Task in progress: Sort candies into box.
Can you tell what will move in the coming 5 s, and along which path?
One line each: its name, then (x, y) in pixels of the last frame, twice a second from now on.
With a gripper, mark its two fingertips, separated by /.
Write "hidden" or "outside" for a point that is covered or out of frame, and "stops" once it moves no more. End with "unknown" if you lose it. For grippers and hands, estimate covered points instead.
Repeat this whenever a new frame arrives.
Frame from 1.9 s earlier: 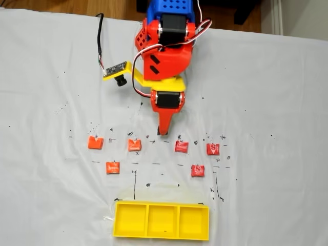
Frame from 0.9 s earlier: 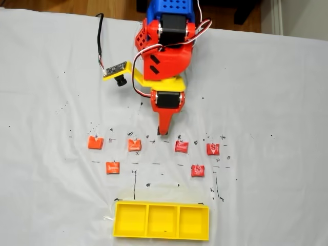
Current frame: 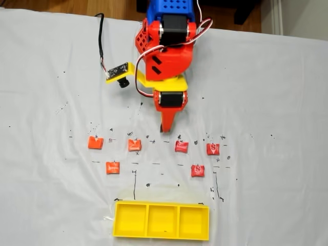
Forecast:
gripper: (179, 127)/(179, 127) (185, 118)/(185, 118) (201, 122)/(201, 122) (234, 136)/(234, 136) (239, 149)/(226, 151) (234, 151)/(201, 158) (240, 153)/(203, 161) (238, 154)/(199, 163) (241, 157)/(200, 166) (240, 159)/(203, 168) (242, 164)/(228, 167)

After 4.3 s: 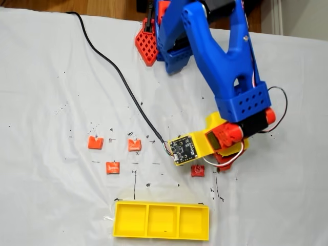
red wrapped candy: hidden hidden hidden (205, 182) (201, 215) (196, 214) (195, 216) (195, 224) stops
gripper: (242, 159)/(202, 169) (241, 162)/(212, 169) (244, 166)/(234, 168) (229, 193)/(217, 194) (225, 228)/(212, 228) (220, 236)/(208, 236) (219, 238)/(207, 237) (219, 239)/(186, 238) (218, 233)/(212, 233) (211, 197)/(211, 197) (224, 185)/(219, 186)

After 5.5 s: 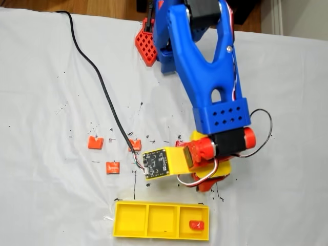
red wrapped candy: hidden hidden hidden hidden hidden (167, 224) (166, 225) (165, 223) (165, 221) (164, 218) (164, 216)
gripper: (220, 185)/(187, 188) (220, 189)/(188, 193) (223, 189)/(192, 193) (224, 191)/(215, 192) (207, 213)/(197, 214) (188, 239)/(178, 240) (186, 244)/(177, 245) (184, 242)/(174, 243) (183, 236)/(174, 237) (183, 234)/(148, 242) (184, 228)/(182, 229)

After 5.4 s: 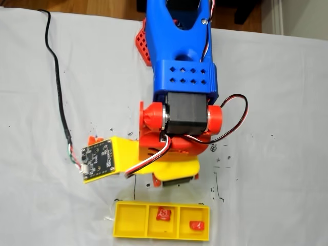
red wrapped candy: hidden hidden hidden hidden hidden hidden hidden hidden (131, 214) (130, 218) (134, 223)
gripper: (178, 187)/(178, 187) (181, 159)/(176, 159) (195, 159)/(163, 161) (201, 159)/(165, 162) (202, 163)/(166, 165) (205, 170)/(196, 171) (191, 171)/(181, 172) (150, 215)/(139, 213) (146, 229)/(135, 228) (144, 241)/(134, 240) (145, 239)/(131, 238)

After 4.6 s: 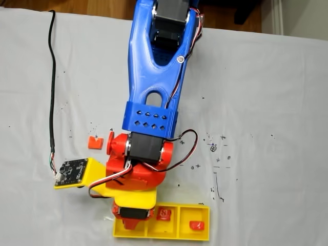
gripper: (145, 241)/(134, 239) (145, 240)/(121, 237) (146, 235)/(111, 232) (141, 210)/(141, 210) (145, 173)/(145, 173) (141, 155)/(114, 157) (141, 158)/(107, 161) (141, 164)/(110, 167) (143, 165)/(118, 167) (144, 171)/(134, 172) (175, 199)/(164, 199)

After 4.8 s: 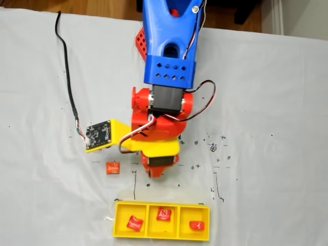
orange wrapped candy: (153, 167) (178, 200) (190, 213) (190, 213) (187, 212) stops
gripper: (165, 185)/(155, 185) (198, 220)/(185, 220) (214, 232)/(202, 231) (213, 235)/(199, 234) (212, 233)/(175, 232) (197, 227)/(197, 227) (150, 209)/(150, 209) (128, 196)/(115, 199) (125, 184)/(89, 195) (118, 185)/(80, 196) (116, 187)/(78, 198)

